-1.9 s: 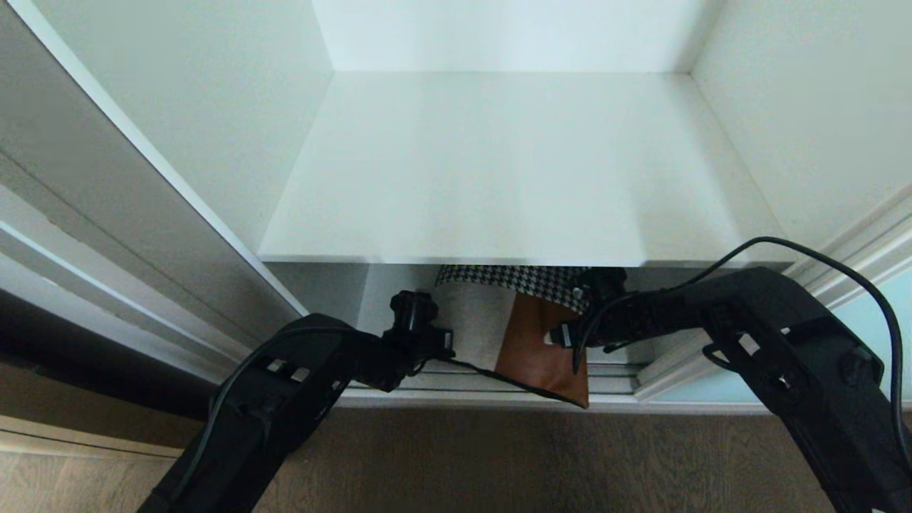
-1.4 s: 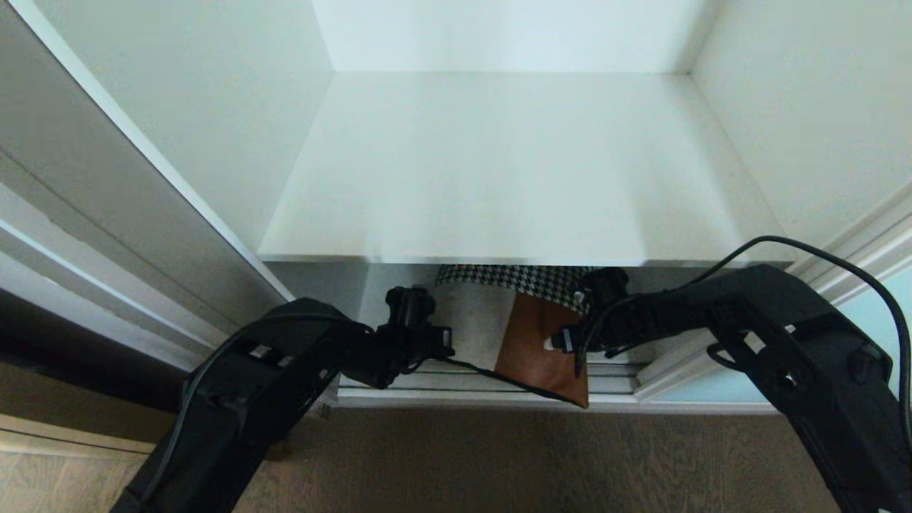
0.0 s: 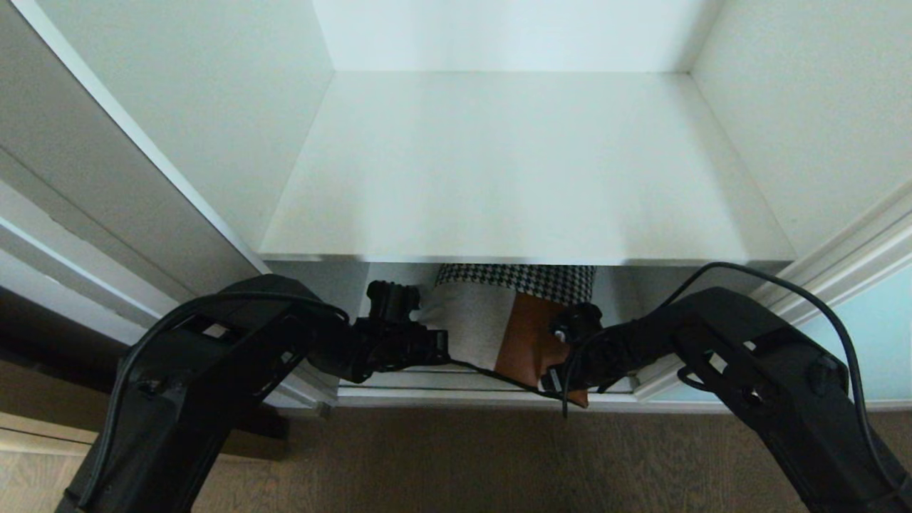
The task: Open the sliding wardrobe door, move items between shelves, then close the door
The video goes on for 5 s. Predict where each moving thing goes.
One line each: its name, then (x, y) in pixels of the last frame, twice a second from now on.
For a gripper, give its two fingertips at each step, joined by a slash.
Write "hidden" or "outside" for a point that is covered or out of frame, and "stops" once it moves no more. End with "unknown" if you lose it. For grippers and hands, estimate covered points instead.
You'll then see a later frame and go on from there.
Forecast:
patchwork cushion: (514, 316) (514, 312) (512, 304) (509, 292) stops
robot's left gripper: (445, 341)/(446, 341) (445, 337)/(446, 337) (444, 334)/(444, 334) (444, 332)/(445, 332) (443, 335)/(444, 335) (447, 333)/(448, 333) (444, 331)/(444, 331) (406, 321)/(407, 321) (363, 335)/(364, 335) (274, 335)/(275, 335) (169, 362)/(171, 362)
robot's right gripper: (538, 384)/(583, 375) (532, 365)/(575, 355) (546, 346)/(589, 332) (547, 321)/(589, 307) (553, 337)/(596, 322) (566, 361)/(611, 344) (586, 377)/(637, 359) (605, 382)/(667, 364) (615, 437)/(690, 416) (662, 423)/(753, 410) (713, 425)/(815, 416)

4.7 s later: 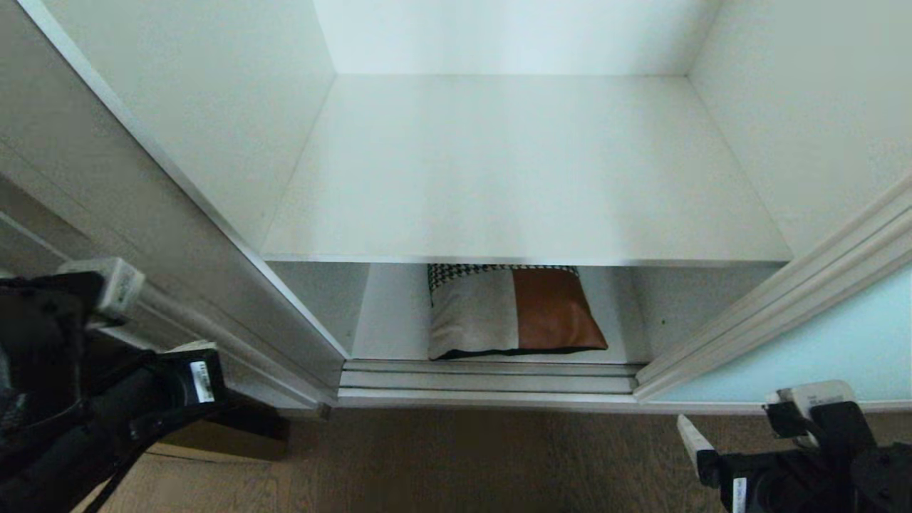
robot's left gripper: (213, 342)/(214, 341) (130, 382)/(132, 382) (15, 423)/(17, 423) outside outside outside stops
robot's right gripper: (684, 419)/(780, 409) (740, 433)/(847, 422) (831, 416)/outside (906, 422)/outside outside outside outside outside outside outside outside

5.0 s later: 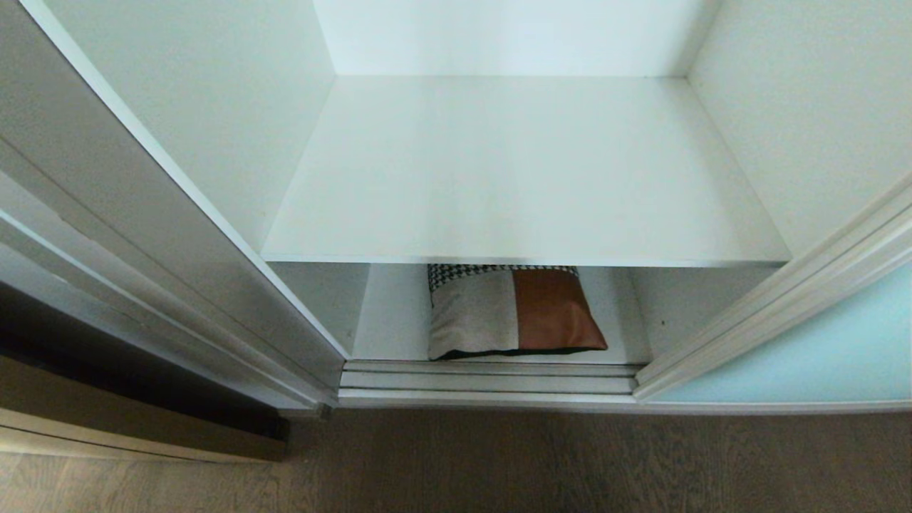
patchwork cushion: (509, 292) (509, 292) (509, 292) (509, 292) (509, 291) (507, 282) (506, 273) (504, 266) stops
light blue sliding wardrobe door: (826, 339) (826, 339) (826, 339) (826, 339) (826, 336) (824, 315) (822, 294) (821, 276) stops

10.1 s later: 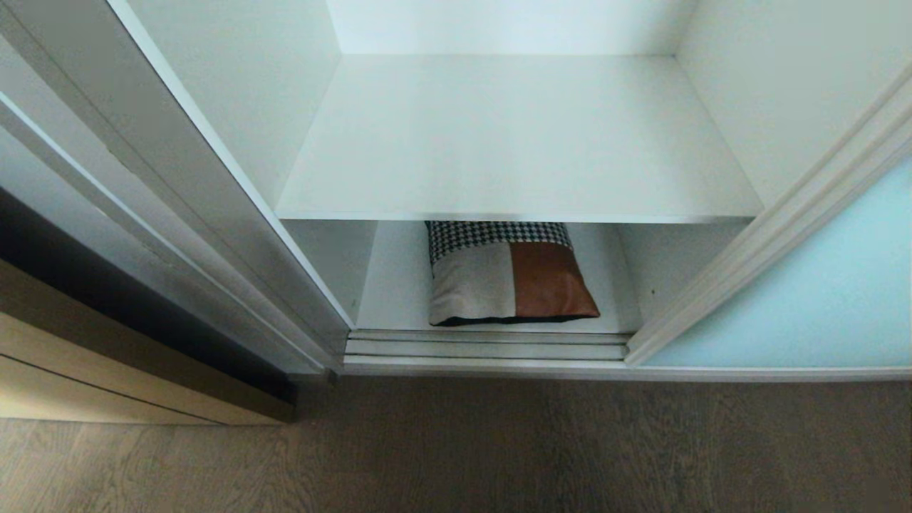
light blue sliding wardrobe door: (821, 276) (821, 276) (817, 271) (806, 248) (781, 215) (754, 198) (735, 189) (723, 186) stops
robot's right gripper: outside outside (893, 146)/(893, 147) (836, 144)/(837, 145) (719, 163)/(720, 163) (707, 164)/(708, 165) (816, 183)/(815, 183) outside outside outside outside

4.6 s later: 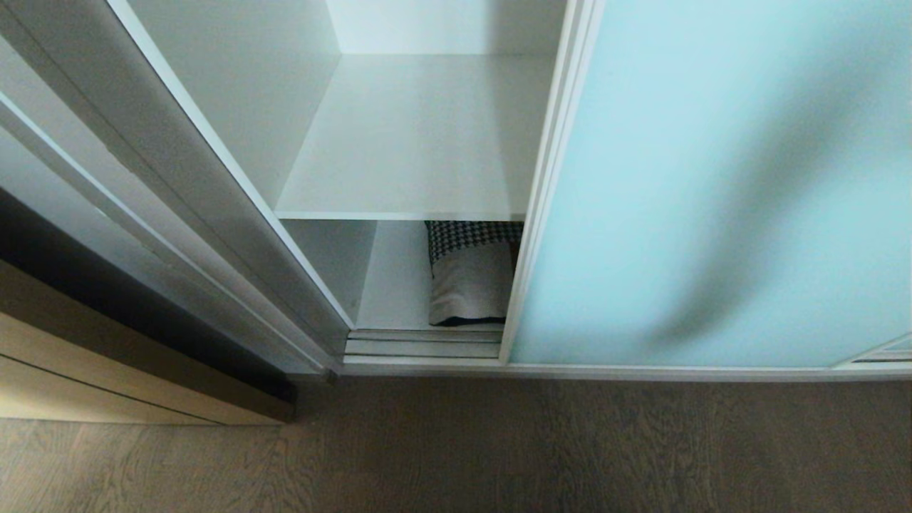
robot's right gripper: outside outside outside outside outside outside (878, 162)/(880, 162) (822, 163)/(824, 163) (791, 174)/(792, 174) (719, 186)/(721, 186) (650, 155)/(651, 155)

